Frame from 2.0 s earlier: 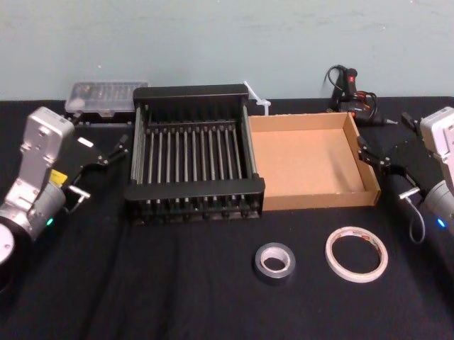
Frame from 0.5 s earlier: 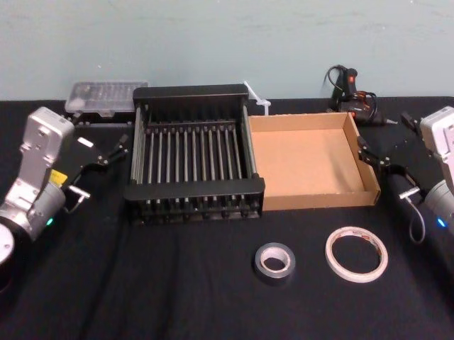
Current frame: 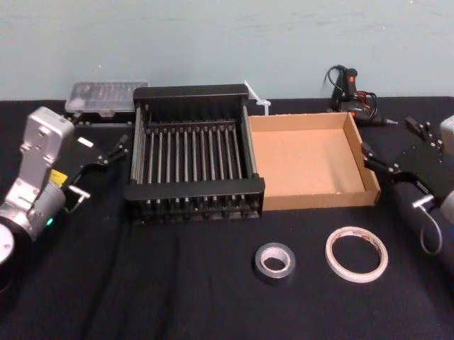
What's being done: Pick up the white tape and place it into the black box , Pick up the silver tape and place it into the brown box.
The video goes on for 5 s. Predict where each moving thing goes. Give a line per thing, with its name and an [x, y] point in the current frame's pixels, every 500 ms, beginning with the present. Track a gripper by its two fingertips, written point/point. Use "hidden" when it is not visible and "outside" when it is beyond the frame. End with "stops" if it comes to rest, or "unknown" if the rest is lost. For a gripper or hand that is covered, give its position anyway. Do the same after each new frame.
robot's right gripper: [366, 143]/[407, 122] [382, 174]/[424, 150] [379, 219]/[416, 195] [373, 232]/[410, 208] [365, 237]/[400, 214] [359, 240]/[393, 219] [358, 241]/[392, 220] [356, 244]/[389, 224] [355, 245]/[388, 226] [355, 245]/[388, 226] [360, 241]/[381, 229]

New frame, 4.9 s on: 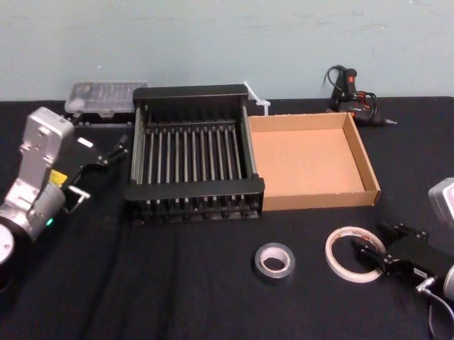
white tape roll: [356, 254] [356, 255] [355, 255] [352, 249] [345, 205] [319, 182] [292, 159] [264, 148] [238, 140] [217, 132] [214, 132]
robot's right gripper: [359, 242]/[382, 228] [368, 238]/[376, 233] [371, 237]/[375, 235] [368, 231]/[372, 228] [365, 190]/[369, 187] [343, 158]/[347, 155] [312, 136]/[316, 133] [281, 129]/[285, 127] [254, 120]/[257, 118] [236, 113]/[239, 110] [233, 112]/[237, 109]

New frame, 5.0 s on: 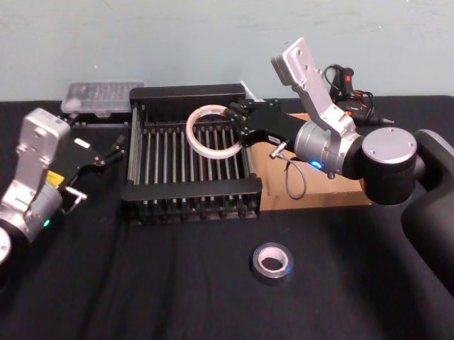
white tape roll: [214, 132] [215, 167] stops
robot's right gripper: [233, 112]/[237, 109] [227, 115]/[240, 105] [220, 121]/[247, 99] [225, 123]/[256, 98] [255, 136]/[286, 110] [281, 182]/[311, 153] [287, 227]/[313, 196] [278, 247]/[302, 216] [276, 254]/[299, 223] [273, 258]/[296, 227] [272, 259]/[295, 228]

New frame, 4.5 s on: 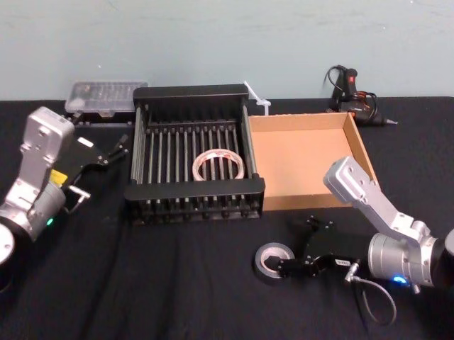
silver tape roll: [275, 263] [275, 263] [275, 263] [276, 260] [278, 254] [288, 227] [306, 173] [309, 163] [311, 163] [311, 173] [312, 173]
robot's right gripper: [273, 258]/[296, 227] [272, 259]/[295, 228] [274, 256]/[293, 230] [280, 248]/[288, 237] [284, 245]/[288, 240] [294, 216]/[298, 211] [317, 162]/[323, 159] [324, 149]/[329, 147] [323, 149]/[330, 146] [315, 151]/[335, 143] [308, 155]/[342, 140]

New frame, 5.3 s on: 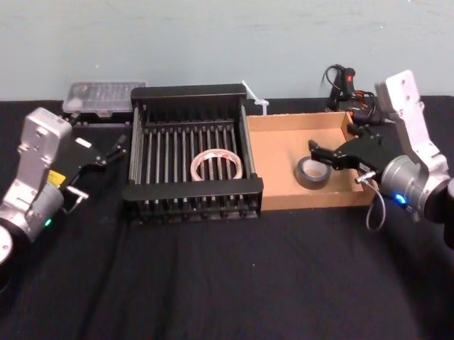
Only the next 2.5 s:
robot's right gripper: [316, 144]/[352, 129] [334, 131]/[377, 115] [337, 138]/[379, 122] stops

